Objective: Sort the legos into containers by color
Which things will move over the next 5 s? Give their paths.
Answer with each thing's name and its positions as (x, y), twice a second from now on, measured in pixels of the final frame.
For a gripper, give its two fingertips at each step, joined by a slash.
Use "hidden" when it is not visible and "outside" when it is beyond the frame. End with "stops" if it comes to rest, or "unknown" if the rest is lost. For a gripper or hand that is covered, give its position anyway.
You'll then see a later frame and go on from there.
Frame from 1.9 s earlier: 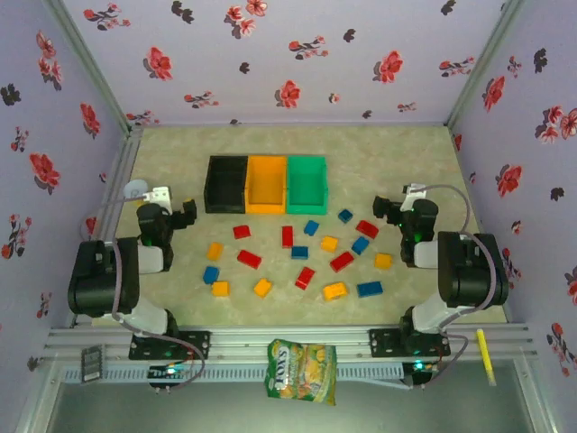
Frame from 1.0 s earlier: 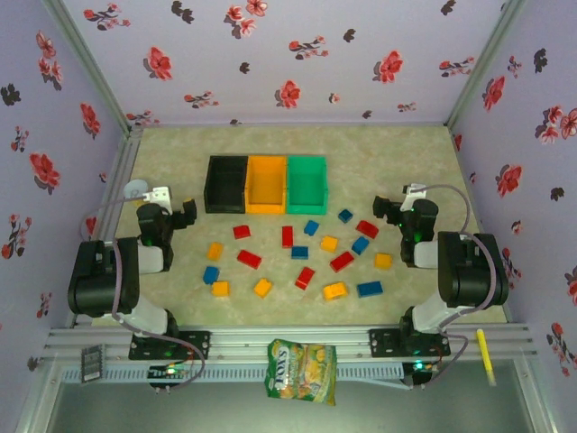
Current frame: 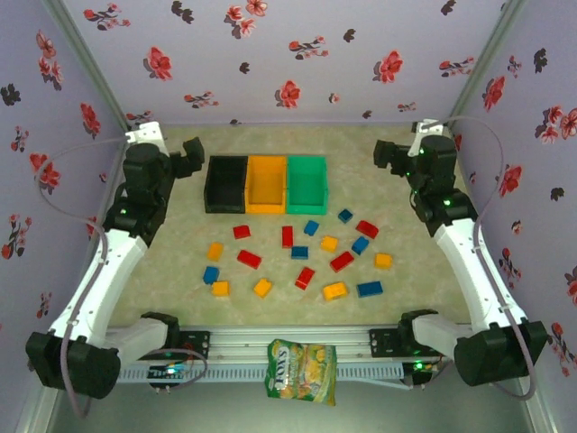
yellow lego brick: (215, 251) (215, 251) (215, 251) (215, 251) (215, 251) (212, 222) (214, 183) (221, 173) (222, 181) hidden hidden
robot's left gripper: (153, 148)/(190, 139) (171, 186)/(207, 177) (192, 245)/(224, 244) (206, 249)/(228, 253) (211, 249)/(224, 251) (211, 243)/(220, 245) (210, 166)/(220, 166) (211, 165)/(230, 165) (195, 161)/(221, 160) (198, 162)/(224, 161) (212, 166)/(237, 171)
robot's right gripper: (385, 143)/(421, 147) (355, 162)/(387, 163) (337, 167)/(367, 167) (345, 170)/(375, 169) (347, 173)/(376, 173) (349, 176)/(378, 175) (353, 179)/(382, 179) (351, 183)/(381, 183) (352, 216)/(378, 218) (353, 235)/(373, 244) (350, 235)/(367, 245)

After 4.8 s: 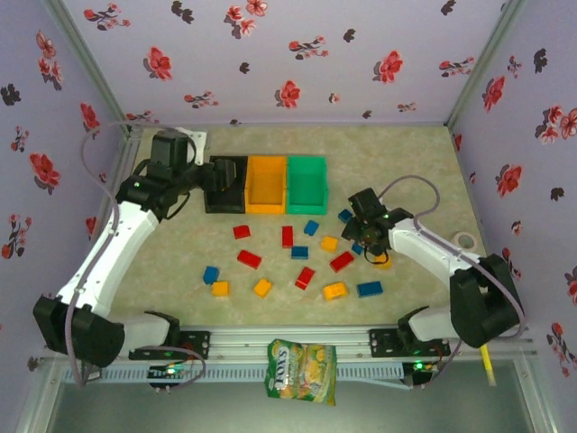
blue lego brick: (360, 244) (359, 245) (358, 245) hidden hidden hidden (265, 185) stops
robot's left gripper: (205, 166)/(230, 167) (229, 172)/(250, 180) (242, 190)/(261, 200) (243, 189)/(261, 198) (233, 192)/(249, 196) (222, 191)/(240, 193) (212, 210)/(232, 205) (224, 246)/(245, 237) (238, 264)/(257, 253) (244, 265)/(261, 256) (242, 259)/(256, 254)
robot's right gripper: (351, 234)/(369, 244) (349, 237)/(365, 246) (353, 240)/(361, 245) (326, 194)/(335, 196) (281, 172)/(290, 172) (262, 163)/(275, 163) (268, 163)/(289, 161) (285, 174)/(307, 172) (288, 183)/(311, 181) stops

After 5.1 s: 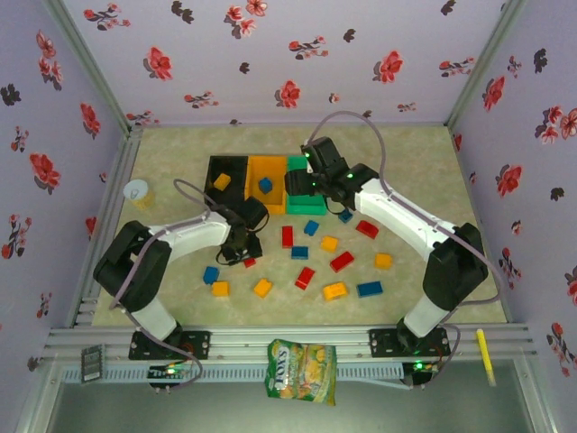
red lego brick: (247, 256) (255, 234) (261, 216) hidden hidden (306, 194) stops
robot's left gripper: (241, 259)/(254, 255) (244, 254)/(254, 252) (262, 205)/(272, 205) (299, 175)/(308, 176) (293, 170)/(309, 174) (247, 161)/(266, 167) (249, 172)/(268, 179) (242, 174)/(261, 181) (243, 177)/(262, 184) stops
robot's right gripper: (292, 182)/(315, 179) (297, 181)/(320, 178) (328, 176)/(352, 176) (340, 182)/(365, 182) (346, 185)/(371, 185) (338, 193)/(362, 193) (334, 224)/(356, 220) (339, 219)/(357, 215) (340, 216)/(355, 213) (342, 212)/(350, 211) (340, 183)/(348, 181)

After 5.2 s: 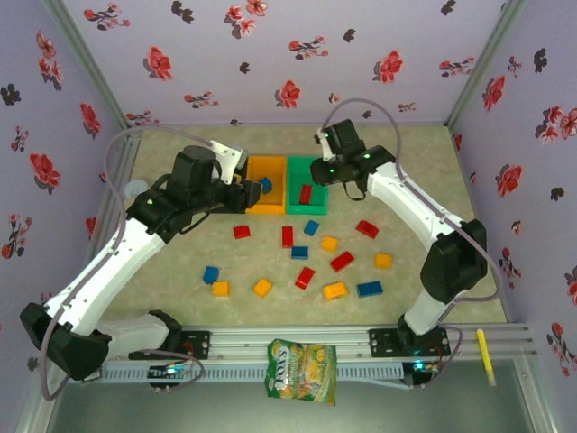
robot's left gripper: (240, 179)/(259, 186) (242, 177)/(260, 184) (237, 178)/(257, 185) (234, 207)/(253, 211) (252, 261)/(270, 266) (255, 278)/(274, 286) (254, 287)/(271, 296) (258, 286)/(267, 291) (243, 238)/(253, 240) (220, 172)/(229, 172) (223, 166)/(233, 166)
robot's right gripper: (317, 173)/(326, 171) (273, 161)/(281, 159) (263, 160)/(281, 158) (288, 146)/(311, 144) (327, 149)/(351, 150) (337, 150)/(362, 152) (340, 152)/(365, 154) (345, 151)/(370, 153) (347, 152)/(372, 154) (348, 166)/(373, 167) (350, 168)/(375, 169)

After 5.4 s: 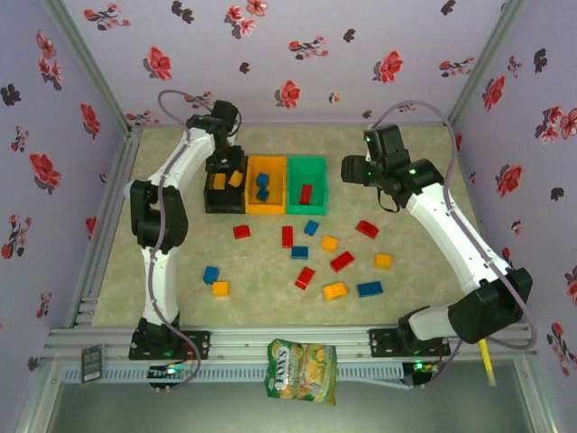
red lego brick: (288, 236) (288, 236) (288, 236) (288, 236) (288, 236) (288, 236) (290, 234) (294, 205) (301, 187) stops
robot's left gripper: (223, 166)/(237, 167) (214, 151)/(231, 152) (207, 172)/(227, 173) (217, 182)/(237, 185) (218, 181)/(238, 184) (218, 182)/(238, 185) (219, 183)/(239, 186) (221, 183)/(240, 187) (222, 185)/(241, 188) (221, 186)/(240, 190) (220, 192)/(240, 195)
robot's right gripper: (350, 168)/(375, 169) (348, 169)/(373, 171) (319, 187)/(341, 187) (291, 222)/(312, 221) (282, 232)/(300, 230) (280, 236)/(295, 234) (285, 233)/(293, 232) (285, 199)/(294, 199) (299, 184)/(308, 184) (292, 173)/(306, 174) (296, 170)/(313, 172)

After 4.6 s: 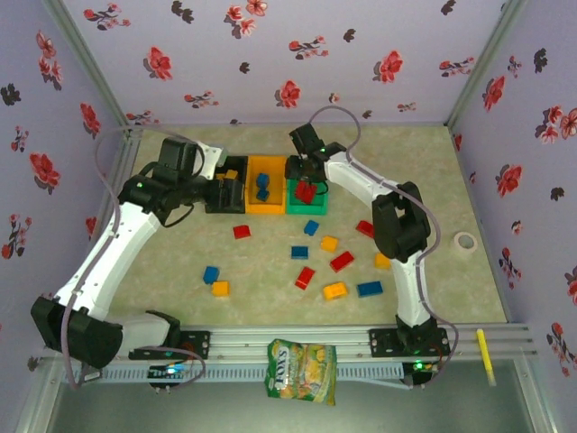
blue lego brick: (211, 275) (211, 275) (211, 275) (211, 275) (211, 275) (211, 275) hidden hidden hidden hidden (270, 189)
robot's left gripper: (220, 186)/(240, 190) (221, 195)/(241, 198) (214, 243)/(233, 238) (194, 285)/(214, 274) (196, 278)/(216, 271) (203, 276)/(222, 273) (207, 275)/(219, 274) (219, 240)/(229, 239) (251, 179)/(261, 180) (267, 172)/(279, 173) (256, 165)/(274, 168)
robot's right gripper: (292, 173)/(307, 174) (298, 167)/(315, 169) (303, 166)/(322, 167) (306, 170)/(325, 172) (308, 172)/(328, 173) (308, 172)/(329, 174) (309, 171)/(330, 173) (315, 171)/(336, 173) (325, 183)/(347, 185) (328, 189)/(349, 191) (327, 190)/(348, 192)

